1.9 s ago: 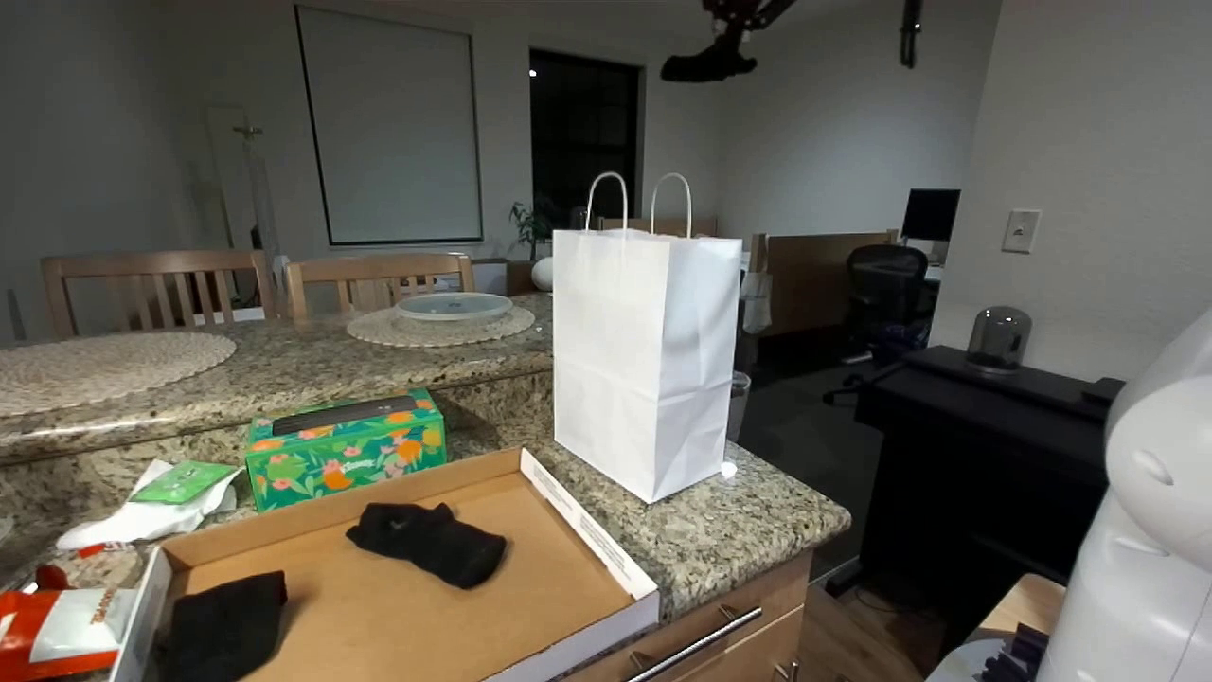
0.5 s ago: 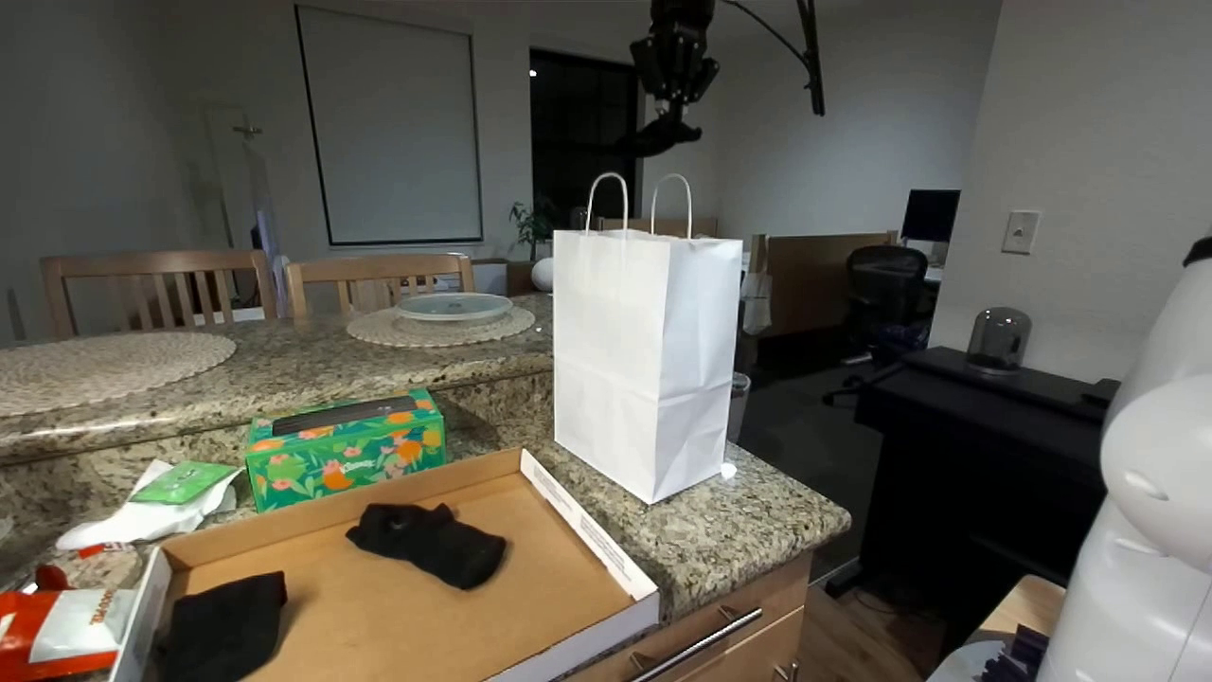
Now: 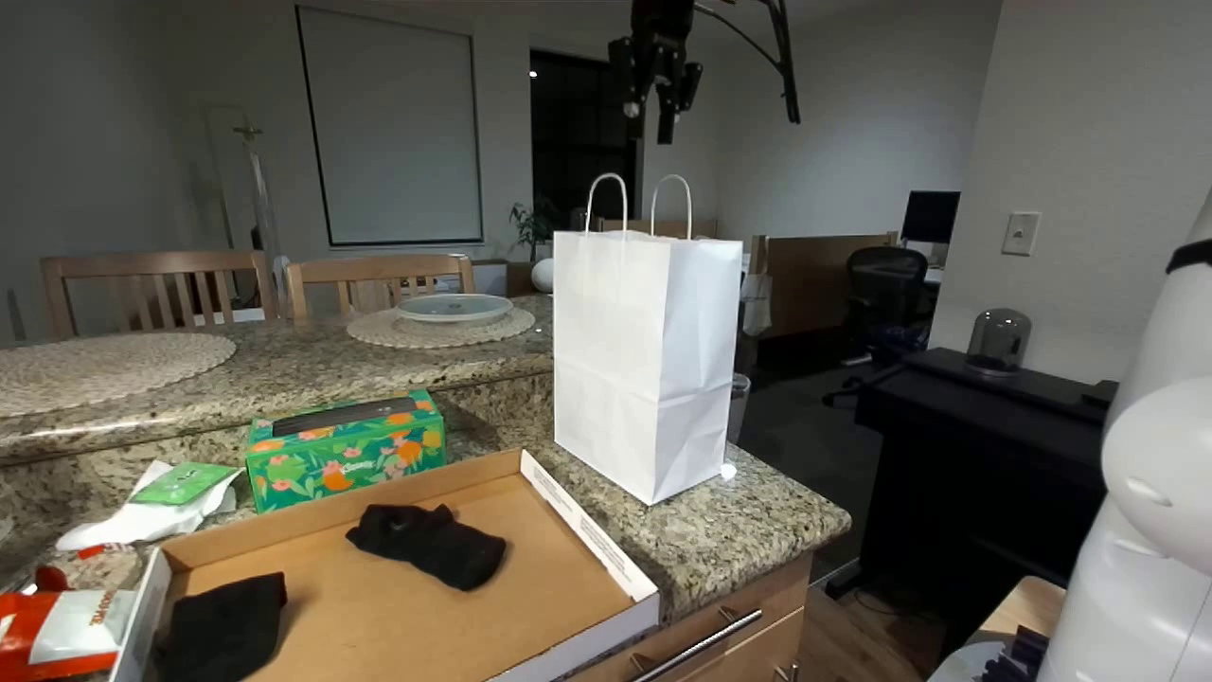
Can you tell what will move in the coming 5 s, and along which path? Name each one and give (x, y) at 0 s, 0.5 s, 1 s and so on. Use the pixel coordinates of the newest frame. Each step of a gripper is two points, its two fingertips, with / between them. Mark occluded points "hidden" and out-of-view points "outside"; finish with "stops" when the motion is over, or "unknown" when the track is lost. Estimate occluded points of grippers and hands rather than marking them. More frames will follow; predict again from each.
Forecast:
black sock: (430, 544) (430, 544) (430, 544) (430, 544) (430, 544) (429, 544) (430, 544) (428, 544) (405, 499) (416, 352) (478, 130)
gripper: (664, 145)/(638, 141) (584, 44)/(524, 19) (441, 188)/(348, 179) (445, 399)/(359, 413) (465, 508)/(387, 530) (455, 514)/(387, 531) (433, 522)/(401, 531) (420, 522)/(413, 523) (399, 487)/(390, 488) (395, 334)/(385, 335) (482, 125)/(474, 125)

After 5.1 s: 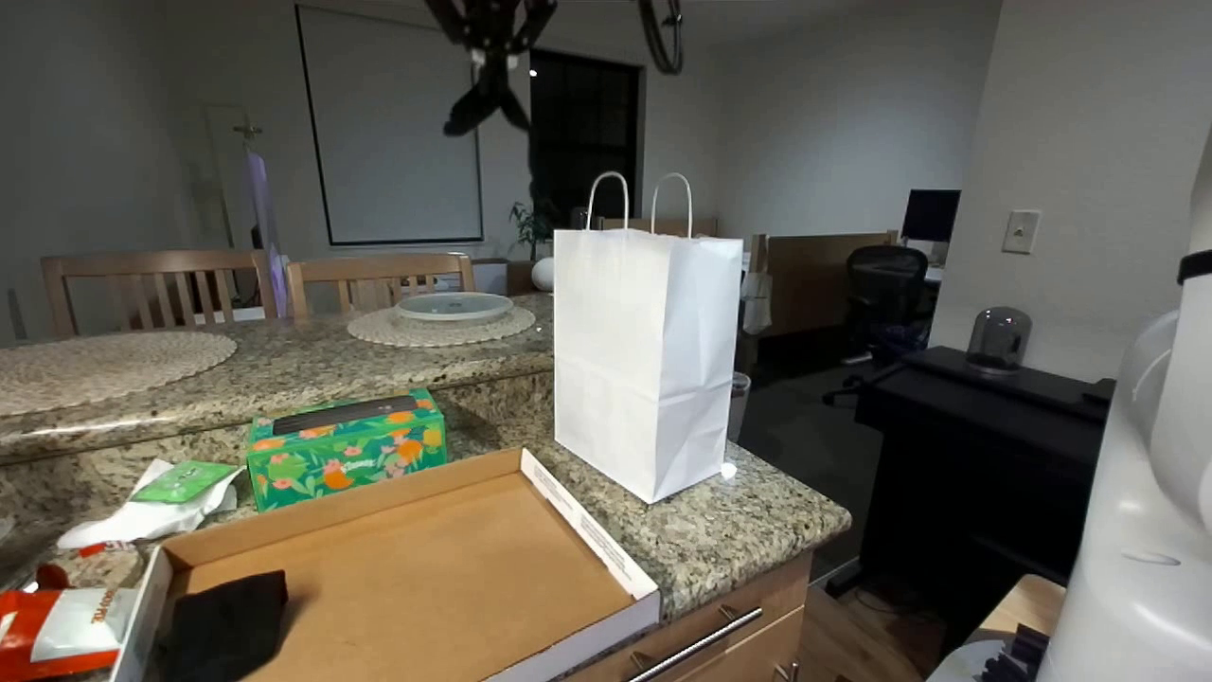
black sock: (487, 100) (626, 65) (665, 113) hidden hidden hidden hidden hidden hidden hidden hidden
folded black sock: (223, 629) (223, 629) (223, 629) (223, 629) (223, 629) (223, 629) (223, 630) (222, 631) (239, 611) (259, 595) (301, 466)
gripper: (502, 102)/(494, 101) (634, 45)/(628, 43) (675, 102)/(670, 102) (660, 105)/(630, 100) (572, 36)/(498, 8) (375, 138)/(261, 119) (296, 393)/(174, 415) (301, 588)/(189, 643) (289, 581)/(216, 613) (280, 588)/(258, 598) (292, 495)/(276, 500)

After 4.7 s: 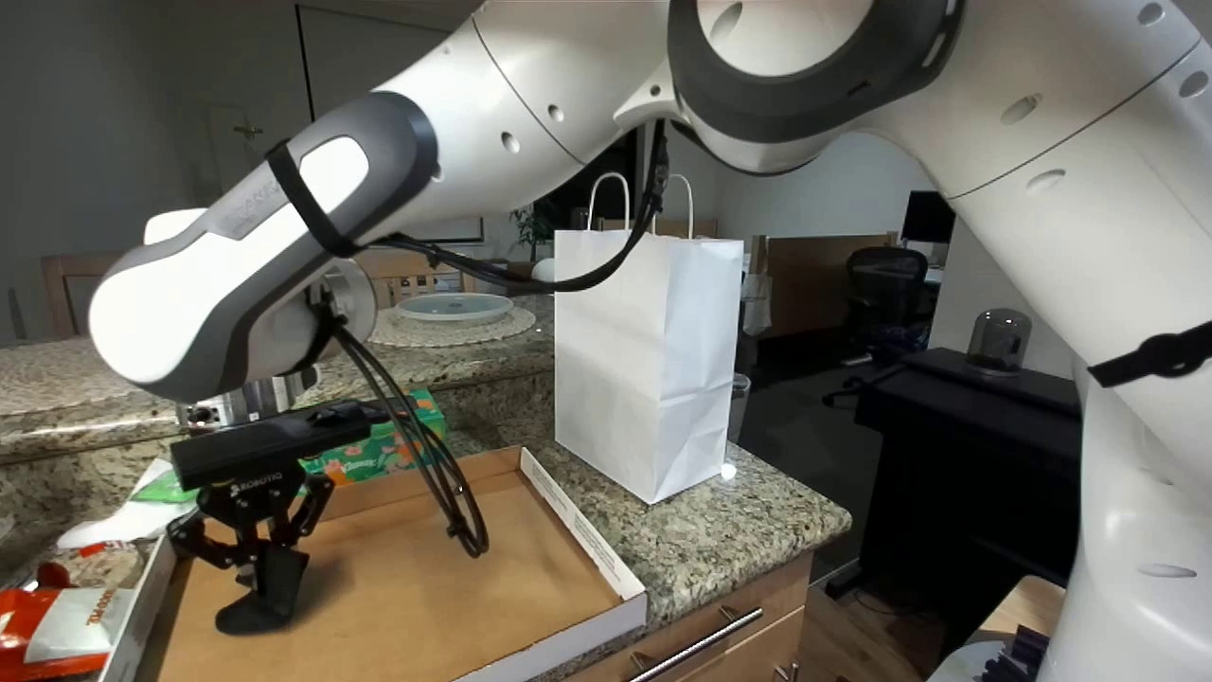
folded black sock: (265, 591) (319, 404) (373, 218) (515, 78) (668, 43) (723, 97) (676, 110) hidden hidden hidden hidden
gripper: (283, 582)/(266, 590) (301, 424)/(286, 429) (383, 221)/(369, 223) (517, 88)/(505, 86) (689, 52)/(680, 49) (732, 107)/(723, 105) (672, 120)/(663, 119) (676, 132)/(640, 127) (629, 90)/(569, 77) (527, 104)/(442, 85) (478, 305)/(373, 301)

